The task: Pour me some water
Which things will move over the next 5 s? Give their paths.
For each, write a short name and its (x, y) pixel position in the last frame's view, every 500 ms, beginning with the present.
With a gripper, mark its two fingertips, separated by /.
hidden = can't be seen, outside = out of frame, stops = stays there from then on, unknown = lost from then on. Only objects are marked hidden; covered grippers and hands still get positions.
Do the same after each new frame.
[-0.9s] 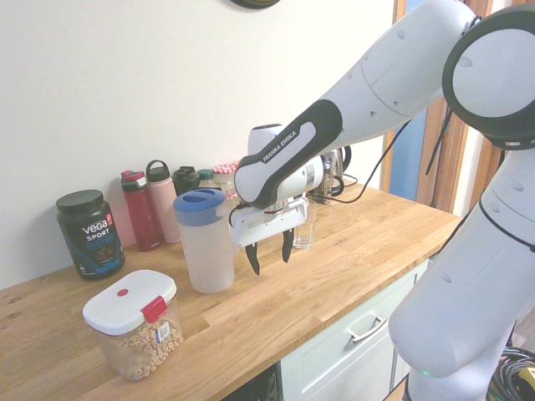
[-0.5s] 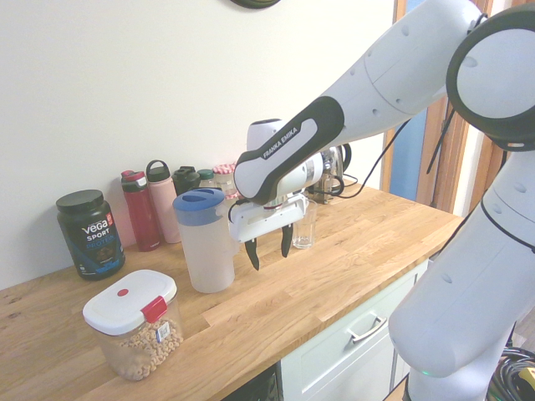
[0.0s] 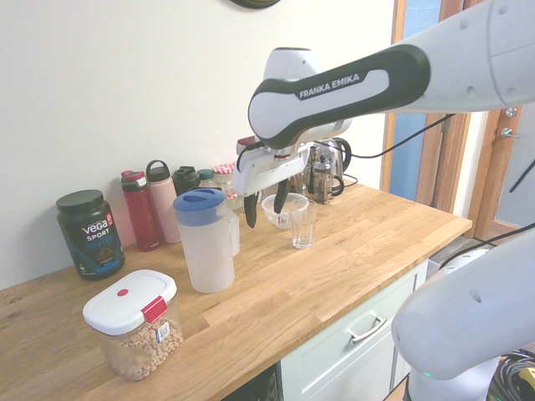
translucent pitcher with blue lid: (206, 240) (206, 240) (206, 240) (207, 240) (209, 240) (213, 240) (255, 227) (295, 214) (314, 203) (333, 191) (347, 181)
robot gripper: (252, 227)/(277, 213) (228, 232)/(251, 215) (221, 241)/(243, 225) (222, 233)/(240, 220) (224, 225)/(236, 215) (229, 217)/(236, 209) (272, 200)/(275, 193) (314, 183)/(313, 177) (327, 174)/(325, 169) (341, 164)/(337, 160) (351, 157)/(347, 154)

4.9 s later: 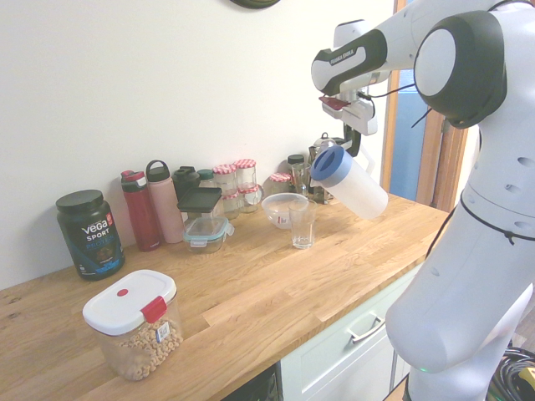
translucent pitcher with blue lid: (349, 181) (340, 181) (334, 181) (330, 182) (333, 177) (352, 169) (358, 165) (321, 171) (258, 185) (213, 211) (195, 235)
robot gripper: (352, 156)/(348, 153) (343, 162)/(339, 158) (341, 164)/(336, 160) (338, 166)/(333, 162) (342, 160)/(338, 155) (366, 148)/(363, 144) (375, 140)/(376, 136) (338, 145)/(344, 140) (273, 163)/(279, 157) (221, 195)/(227, 188) (195, 220)/(202, 214)

